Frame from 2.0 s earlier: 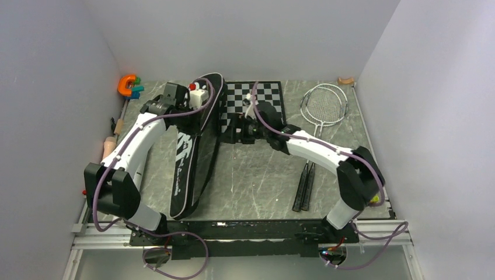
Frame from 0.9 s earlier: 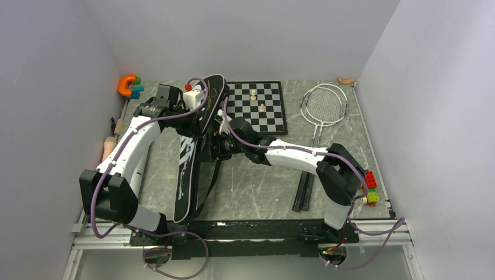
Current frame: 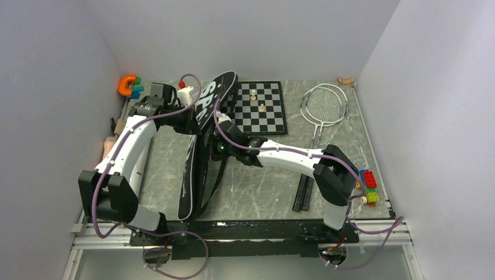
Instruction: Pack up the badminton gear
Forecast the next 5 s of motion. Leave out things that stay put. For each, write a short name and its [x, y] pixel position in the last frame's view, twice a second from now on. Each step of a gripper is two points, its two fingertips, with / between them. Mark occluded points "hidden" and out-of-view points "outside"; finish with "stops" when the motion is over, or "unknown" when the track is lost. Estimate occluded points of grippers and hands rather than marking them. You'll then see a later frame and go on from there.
black racket bag: [203, 142] [208, 145] [210, 147] [203, 154] [199, 158] [202, 159] [207, 159] [205, 162] [203, 165] [199, 166] [195, 166]
robot's left gripper: [202, 133]/[202, 133] [197, 132]/[197, 132] [194, 135]/[194, 135] [193, 139]/[193, 139] [193, 140]/[193, 140] [193, 142]/[193, 142] [190, 139]/[197, 142] [197, 135]/[206, 141] [195, 140]/[196, 141] [195, 143]/[195, 143] [186, 140]/[186, 140]
robot's right gripper: [204, 155]/[204, 155] [222, 161]/[222, 161] [232, 159]/[237, 159] [213, 117]/[225, 118] [214, 131]/[227, 133] [209, 127]/[220, 128] [213, 124]/[213, 124] [203, 124]/[203, 124] [206, 127]/[206, 127] [208, 128]/[214, 128] [234, 115]/[250, 117]

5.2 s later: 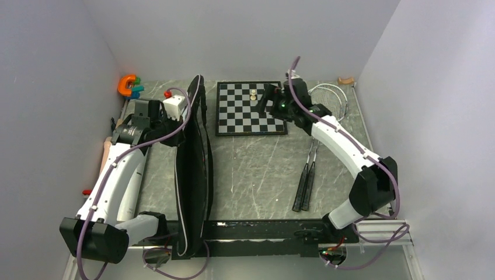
white badminton racket: [317, 139] [317, 139] [317, 139] [319, 139] [319, 139] [299, 147] [261, 168] [255, 196] [240, 183] [224, 170] [211, 160]
white badminton racket: [315, 139] [315, 139] [315, 139] [314, 139] [304, 135] [292, 130] stops
robot's left gripper: [185, 139]/[185, 139] [184, 140]/[184, 140] [184, 140]/[184, 140] [183, 140]/[183, 140] [183, 139]/[183, 139] [183, 139]/[183, 139] [189, 132]/[189, 132] [192, 131]/[192, 131] [195, 132]/[195, 132] [198, 138]/[198, 138] [198, 140]/[198, 140]
robot's right gripper: [255, 109]/[274, 114] [302, 135]/[320, 145] [319, 139]/[330, 146] [317, 144]/[325, 149] [317, 145]/[317, 145] [300, 143]/[301, 143] [264, 176]/[265, 176] [261, 200]/[261, 199] [240, 198]/[241, 197] [216, 173]/[217, 172] [210, 158]/[211, 158]

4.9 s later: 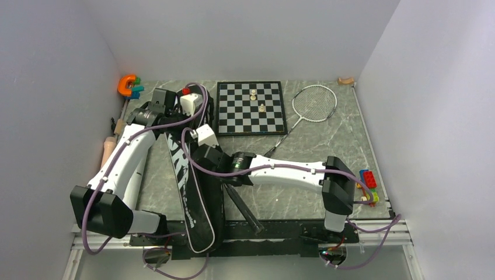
white badminton racket: [211, 159] [211, 164] [211, 170] [209, 172] [203, 170] stops
white badminton racket: [292, 130] [292, 130] [292, 130] [292, 130] [292, 130] [292, 130] [292, 130] [299, 148] [299, 149] [300, 149] [296, 157]
robot's right gripper: [210, 160]/[211, 160] [207, 149]/[208, 149] [207, 148]/[208, 148] [202, 151]/[212, 149] [246, 118]/[262, 122] [273, 139]/[287, 142] [278, 143]/[284, 144] [291, 164]/[294, 165] [296, 149]/[305, 154] [297, 151]/[301, 152] [303, 146]/[303, 146]

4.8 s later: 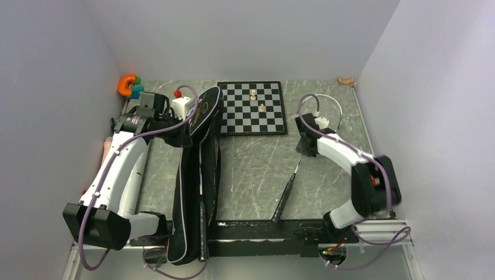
black racket bag: [197, 176] [198, 172] [197, 167] [196, 163] [195, 165] [194, 166] [196, 169] [198, 172] [201, 175] stops
white badminton racket: [201, 175] [203, 169] [202, 165] [201, 160] [201, 161] [201, 163] [203, 166] [205, 170] [208, 174] stops
white badminton racket: [305, 150] [275, 172] [260, 186] [247, 200] [231, 186] [214, 172] [210, 170] [210, 172] stops
robot's left gripper: [192, 144]/[192, 144] [195, 140]/[195, 140] [192, 134]/[192, 134] [191, 134]/[191, 134] [193, 134]/[193, 134] [194, 138]/[194, 138] [195, 139]/[195, 139] [196, 142]/[196, 142] stops
robot's right gripper: [304, 152]/[304, 152] [277, 171]/[278, 171] [260, 192]/[261, 192] [247, 197]/[247, 197] [227, 180]/[227, 180] [210, 166]/[210, 166] [207, 155]/[207, 155] [207, 154]/[208, 154] [204, 152]/[212, 151] [222, 150]/[234, 149] [213, 160]/[223, 159]

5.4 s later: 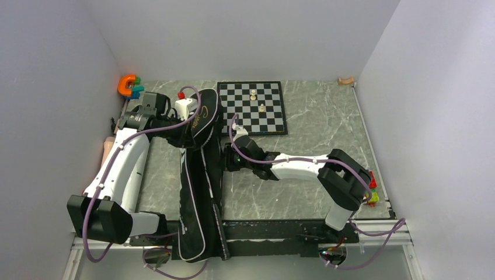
black racket bag: [202, 176] [203, 177] [204, 179] [208, 172] [210, 169] [208, 170] [209, 174] [210, 178] stops
robot's left gripper: [196, 145]/[196, 145] [198, 146]/[203, 149] [204, 159]/[212, 169] [207, 157]/[217, 170] [205, 159]/[214, 169] [207, 163]/[207, 163] [205, 169]/[205, 169] [208, 172]/[208, 172] stops
robot's right gripper: [217, 164]/[219, 164] [215, 162]/[215, 162] [210, 157]/[210, 157] [206, 151]/[206, 151] [205, 153]/[205, 153] [208, 152]/[210, 152] [235, 117]/[243, 120] [223, 125]/[230, 129] [222, 119]/[227, 124] [222, 118]/[223, 120] [223, 120]/[223, 120]

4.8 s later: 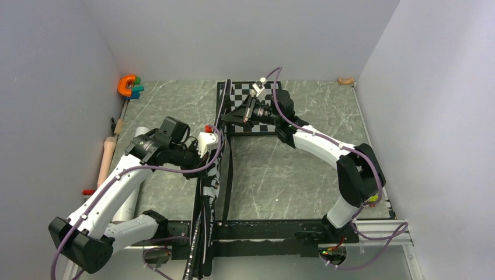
robot's right gripper: [223, 119]/[223, 119] [227, 122]/[227, 123] [226, 123]/[227, 125] [228, 123]/[228, 123] [228, 133]/[228, 133] [228, 123]/[230, 125] [225, 119]/[227, 121] [227, 119]/[227, 119] [226, 128]/[226, 128] [216, 150]/[216, 150] [211, 166]/[212, 167]

